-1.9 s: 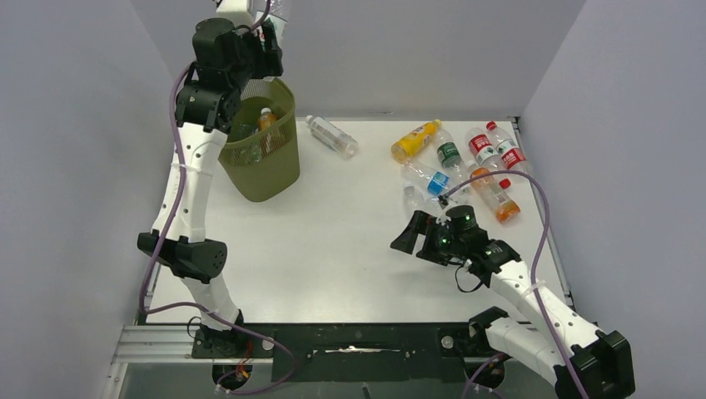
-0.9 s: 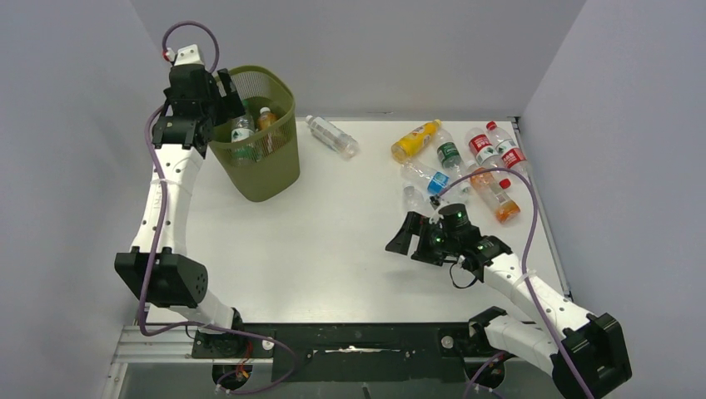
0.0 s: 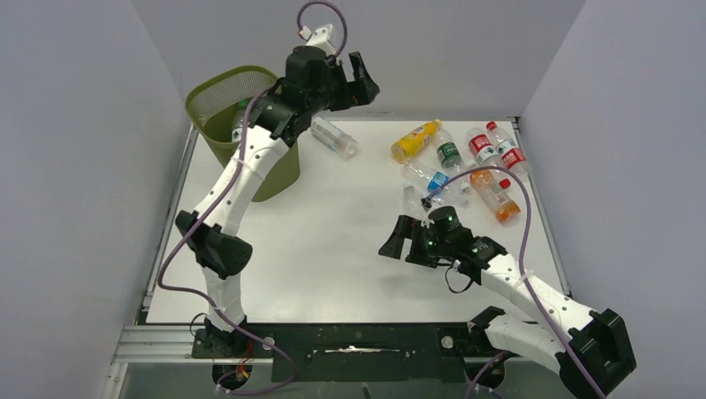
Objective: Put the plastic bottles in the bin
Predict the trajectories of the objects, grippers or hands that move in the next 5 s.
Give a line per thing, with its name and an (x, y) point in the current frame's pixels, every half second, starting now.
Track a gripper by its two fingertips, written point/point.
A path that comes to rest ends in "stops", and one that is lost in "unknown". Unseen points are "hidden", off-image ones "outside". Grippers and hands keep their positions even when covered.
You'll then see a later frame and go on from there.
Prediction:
white-label bottle: (332, 137) (332, 137) (332, 137) (332, 137) (332, 137) (330, 137) (336, 147) (356, 129) (292, 67) (249, 85) (257, 123)
robot's left gripper: (345, 94)/(377, 88) (363, 138)/(391, 132) (345, 143)/(368, 130) (337, 140)/(358, 124) (328, 150)/(348, 133) (331, 153)/(343, 143) (341, 171)/(356, 165) (346, 149)/(363, 147) (275, 90)/(295, 86) (231, 108)/(250, 101) (215, 122)/(246, 109)
robot's right gripper: (380, 251)/(406, 258) (385, 252)/(411, 259) (387, 257)/(413, 264) (383, 262)/(409, 268) (381, 265)/(406, 270) (382, 266)/(407, 271) (384, 264)/(408, 269) (384, 262)/(409, 268) (376, 260)/(402, 266) (372, 262)/(398, 268) (371, 263)/(397, 268)

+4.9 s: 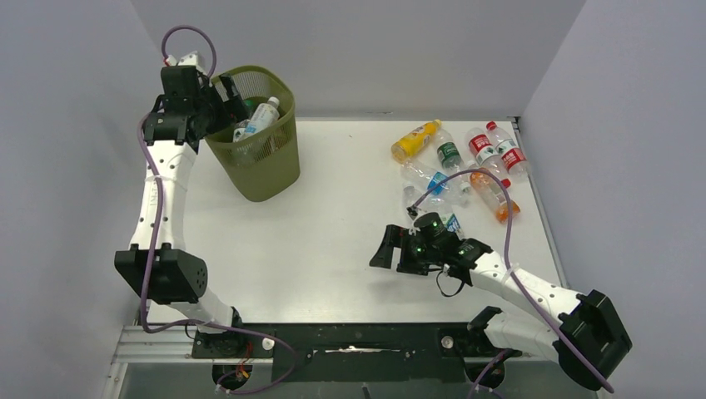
clear unlabelled bottle: (419, 217) (419, 217) (419, 217) (419, 217) (419, 217) (410, 216) (380, 192) (360, 196) (346, 195) (319, 162) (263, 106)
robot's left gripper: (217, 123)/(248, 111) (230, 116)/(261, 105) (287, 124)/(319, 119) (299, 144)/(331, 141) (303, 159)/(334, 157) (310, 174)/(339, 171) (326, 180)/(351, 173) (334, 181)/(357, 172) (334, 182)/(356, 175) (324, 163)/(341, 159) (231, 73)/(250, 67)
robot's right gripper: (371, 263)/(397, 268) (370, 250)/(399, 254) (415, 220)/(449, 229) (415, 221)/(448, 225) (408, 229)/(437, 230) (400, 235)/(419, 235) (376, 220)/(392, 218) (356, 223)/(371, 220) (344, 222)/(359, 218) (338, 224)/(363, 217) (349, 223)/(375, 216)

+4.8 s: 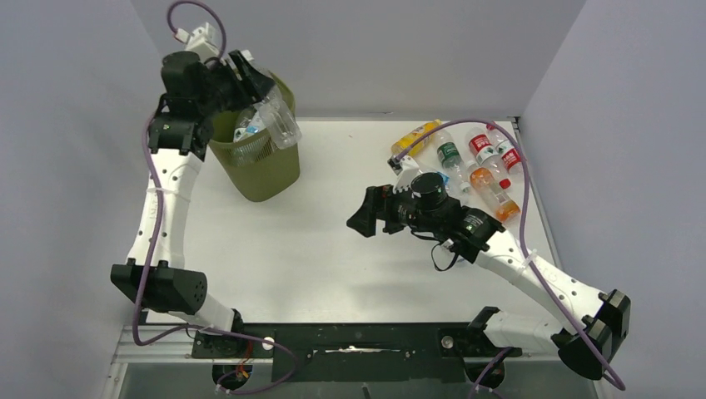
clear unlabelled bottle: (272, 105) (244, 110) (221, 118) (230, 117) (236, 115) stops
bottle with blue, green and white label: (447, 228) (447, 228) (447, 228) (447, 228) (447, 228) (447, 228) (436, 226) (413, 222) (404, 221) stops
robot's left gripper: (254, 87)/(272, 81) (210, 63)/(232, 59) (186, 77)/(225, 75) (214, 60)/(253, 60) (315, 133)/(347, 141) (318, 172)/(347, 179) (317, 183)/(347, 191) (318, 189)/(348, 195) (318, 194)/(348, 200) stops
robot's right gripper: (348, 222)/(374, 214) (352, 230)/(379, 223) (357, 231)/(385, 225) (396, 209)/(428, 213) (433, 219)/(465, 232) (437, 229)/(469, 240) (431, 232)/(460, 238) (405, 243)/(418, 243) (386, 248)/(391, 247) (385, 226)/(418, 228) (391, 214)/(422, 217)

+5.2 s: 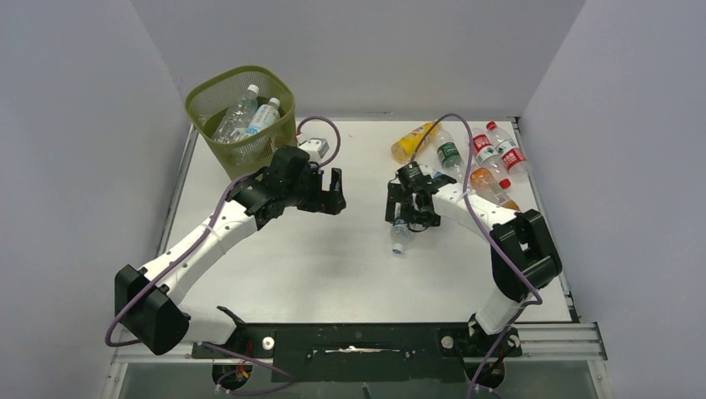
bottle with blue, green and white label: (402, 223) (400, 204) (382, 197) (360, 201) (357, 200) (352, 198) (296, 142) (245, 87) (254, 95) (263, 107) (261, 115)
robot's left gripper: (314, 198)/(345, 204) (320, 208)/(349, 211) (341, 199)/(365, 195) (339, 186)/(363, 182) (331, 189)/(357, 185) (337, 187)/(355, 184) (287, 134)/(304, 128) (214, 68)/(233, 60) (223, 74)/(243, 70) (245, 92)/(277, 94) (208, 93)/(241, 87)
robot's right gripper: (392, 221)/(424, 225) (399, 231)/(420, 232) (375, 219)/(393, 217) (352, 224)/(370, 220) (349, 220)/(367, 216) (343, 224)/(360, 219) (337, 227)/(363, 218) (341, 226)/(367, 217) (343, 232)/(370, 223) (347, 230)/(374, 222) (352, 224)/(380, 218)

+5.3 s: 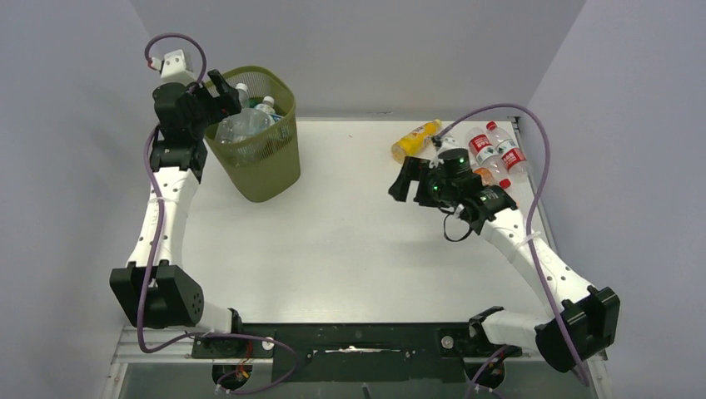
bright blue-label bottle: (434, 182) (434, 182) (434, 182) (429, 193) (420, 201) (405, 203) (393, 197) (371, 192) (356, 193) (353, 184) (338, 158)
robot's left gripper: (203, 100)/(235, 90) (206, 104)/(236, 92) (230, 108)/(257, 98) (269, 130)/(295, 123) (281, 137)/(308, 132) (299, 150)/(325, 147) (317, 174)/(338, 166) (340, 178)/(360, 170) (342, 182)/(363, 175) (347, 180)/(357, 177) (340, 150)/(351, 148)
robot's right gripper: (391, 190)/(421, 195) (435, 183)/(464, 196) (438, 165)/(465, 176) (428, 170)/(452, 179) (404, 194)/(426, 198) (401, 204)/(415, 205) (389, 201)/(403, 202) (366, 203)/(378, 201) (351, 205)/(364, 202) (348, 205)/(366, 202) (348, 206)/(371, 200)

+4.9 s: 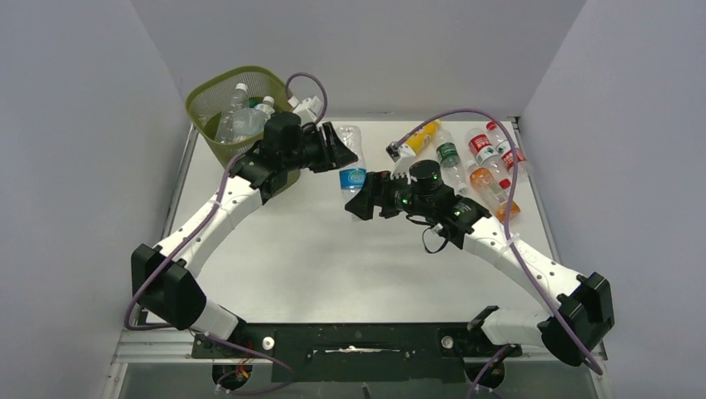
bright blue-label bottle: (352, 171) (254, 78) (201, 69) (220, 87) (227, 100) (221, 104) stops
robot's left gripper: (344, 158)/(355, 157) (239, 63)/(252, 61) (171, 47)/(188, 45) (200, 58)/(217, 60) (210, 78)/(228, 82) (189, 61)/(228, 66) (243, 40)/(283, 44) (341, 116)/(374, 129) (336, 142)/(367, 153) stops
robot's right gripper: (346, 206)/(370, 200) (356, 208)/(380, 202) (357, 215)/(381, 209) (355, 217)/(379, 212) (355, 219)/(379, 213) (356, 218)/(380, 212) (401, 176)/(430, 181) (442, 182)/(467, 190) (447, 183)/(470, 188) (450, 186)/(470, 188) (450, 186)/(460, 187)

